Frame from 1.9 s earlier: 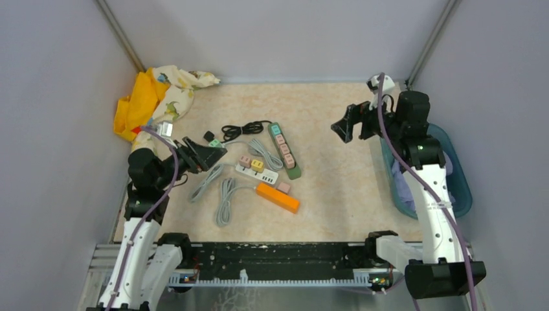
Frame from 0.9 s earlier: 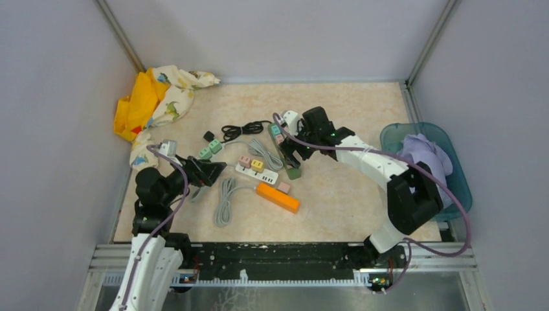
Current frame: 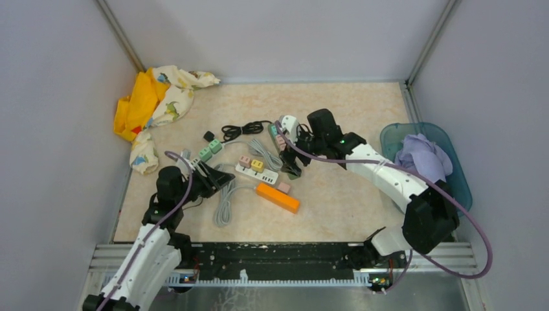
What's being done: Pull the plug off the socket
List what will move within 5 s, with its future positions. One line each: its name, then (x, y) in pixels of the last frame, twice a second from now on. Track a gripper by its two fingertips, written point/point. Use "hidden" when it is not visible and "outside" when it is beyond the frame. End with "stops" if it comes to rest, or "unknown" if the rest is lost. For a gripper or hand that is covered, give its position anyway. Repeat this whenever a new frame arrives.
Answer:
orange power strip: (278, 198) (278, 198) (278, 198) (278, 199) (276, 202) (268, 203) (265, 198) (262, 192) (261, 189) (263, 189) (275, 193)
pink plug adapter: (284, 187) (284, 187) (284, 187) (284, 189) (284, 192) (277, 195) (272, 193) (269, 187) (267, 183) (269, 183) (279, 186)
robot's left gripper: (228, 181)/(234, 175) (246, 204)/(259, 189) (258, 197)/(271, 182) (262, 196)/(272, 186) (263, 195)/(271, 188) (257, 194)/(263, 190) (254, 188)/(259, 187) (251, 184)/(255, 182) (250, 183)/(253, 179) (250, 183)/(253, 179) (240, 182)/(250, 185)
robot's right gripper: (281, 170)/(290, 149) (287, 178)/(294, 158) (286, 176)/(294, 157) (286, 176)/(293, 157) (286, 177)/(292, 158) (283, 186)/(286, 168) (279, 194)/(282, 178) (270, 198)/(279, 181) (264, 205)/(273, 188) (266, 199)/(271, 191) (285, 200)/(287, 188)

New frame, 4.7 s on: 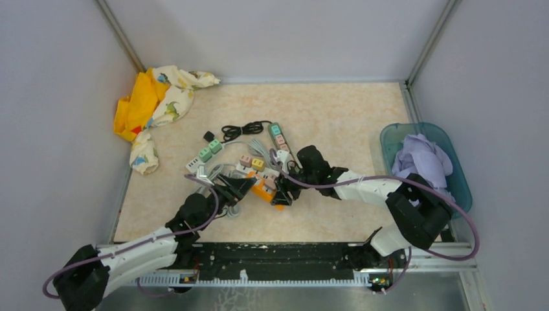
orange power strip: (265, 190) (285, 196) (292, 199) (298, 202) (299, 200) (299, 199) (298, 198) (298, 198) (299, 199) (301, 207) (302, 209)
pink plug adapter: (270, 183) (287, 189) hidden hidden (299, 193) (299, 192) (299, 192) (299, 192) (299, 193) (301, 201) (301, 203)
robot's left gripper: (248, 184)/(255, 178) (233, 180)/(244, 187) (241, 183)/(257, 195) (252, 186)/(265, 203) (258, 189)/(269, 210) (255, 178)/(267, 199) (265, 185)/(275, 207) (274, 188)/(280, 210) (285, 193)/(287, 207) (285, 202)/(287, 215) (287, 204)/(290, 217)
robot's right gripper: (272, 201)/(276, 191) (294, 203)/(294, 191) (307, 207)/(305, 195) (311, 209)/(307, 191) (314, 211)/(309, 187) (315, 186)/(314, 160) (311, 204)/(304, 179) (309, 204)/(305, 179) (309, 201)/(305, 177) (306, 206)/(301, 186) (300, 210)/(296, 198)

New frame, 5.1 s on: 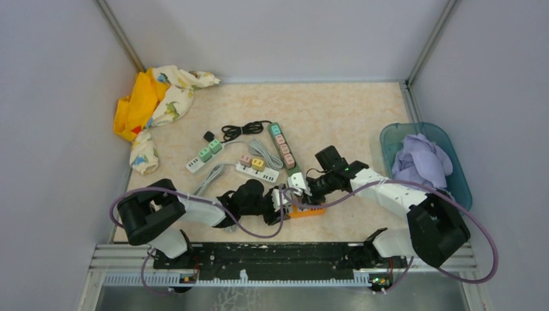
pink plug adapter: (301, 203) (301, 202) (301, 200) (301, 200) (302, 200) (302, 200) (303, 199) (303, 200) (304, 201) (309, 193) (315, 182)
robot's right gripper: (299, 208)/(296, 198) (298, 205)/(296, 199) (298, 203)/(297, 196) (297, 206)/(296, 199) (301, 205)/(300, 198) (301, 201)/(299, 195) (301, 203)/(300, 197) (302, 204)/(300, 197) (301, 201)/(300, 195) (299, 203)/(297, 197) (306, 196)/(305, 189)

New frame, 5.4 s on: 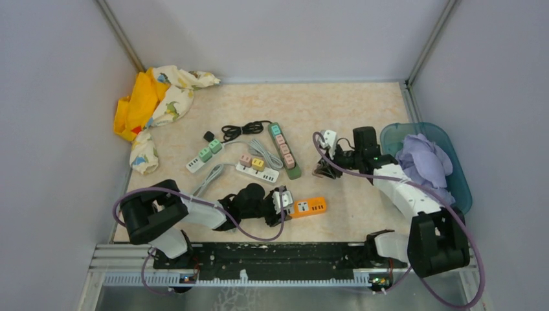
pink plug adapter: (320, 172) hidden hidden hidden hidden hidden hidden hidden (341, 163) stops
robot's left gripper: (287, 204)/(291, 216) (287, 204)/(291, 216) (287, 204)/(291, 216) (287, 204)/(291, 216) (287, 203)/(291, 216) (285, 195)/(292, 214) (274, 183)/(287, 203) (251, 167)/(269, 177) (242, 165)/(261, 172) (235, 166)/(255, 172) (233, 166)/(253, 172)
robot's right gripper: (315, 170)/(317, 164) (333, 152)/(338, 149) (341, 155)/(346, 152) (337, 158)/(351, 151) (322, 171)/(334, 156) (314, 190)/(317, 172) (311, 207)/(308, 184) (305, 219)/(298, 196) (300, 232)/(291, 208) (293, 232)/(285, 208) (291, 232)/(284, 208)

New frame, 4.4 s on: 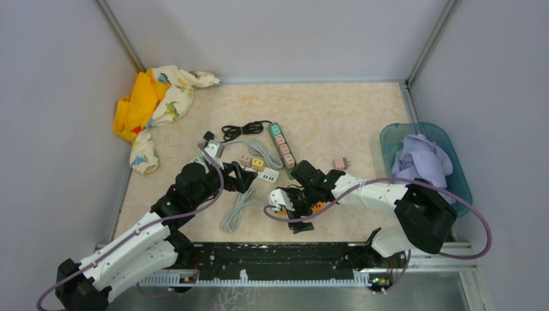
orange power strip: (301, 205) (301, 205) (301, 205) (301, 205) (302, 201) (313, 172) (325, 116) (335, 102) (340, 114) (345, 123) (348, 125)
robot's right gripper: (293, 233)/(285, 209) (291, 232)/(284, 207) (288, 220)/(285, 196) (289, 213)/(289, 194) (291, 211)/(290, 199) (302, 179)/(303, 166) (310, 117)/(315, 104) (320, 101)/(327, 92) (331, 112)/(340, 106) (337, 123)/(348, 118) (334, 123)/(347, 117)

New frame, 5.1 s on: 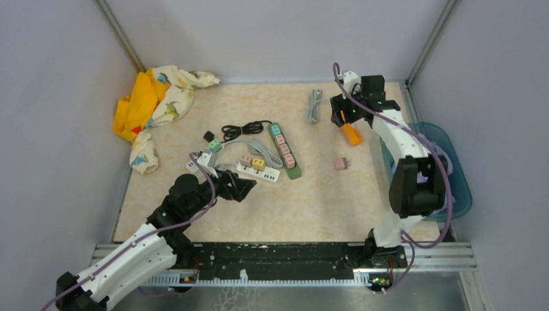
white power strip with pink and yellow plugs: (257, 172) (257, 172) (257, 172) (257, 172) (257, 172) (257, 172) (258, 172) (259, 173) (268, 189) (291, 207) (302, 205)
robot's left gripper: (238, 174)/(255, 180) (239, 168)/(258, 176) (244, 149)/(263, 165) (244, 147)/(255, 171) (239, 145)/(244, 169) (244, 142)/(245, 164) (250, 153)/(247, 172) (253, 162)/(249, 178) (259, 177)/(255, 189) (281, 203)/(281, 216) (289, 203)/(293, 221)
robot's right gripper: (332, 120)/(345, 113) (323, 135)/(334, 125) (318, 151)/(326, 139) (318, 153)/(326, 140) (319, 156)/(326, 142) (319, 160)/(326, 146) stops

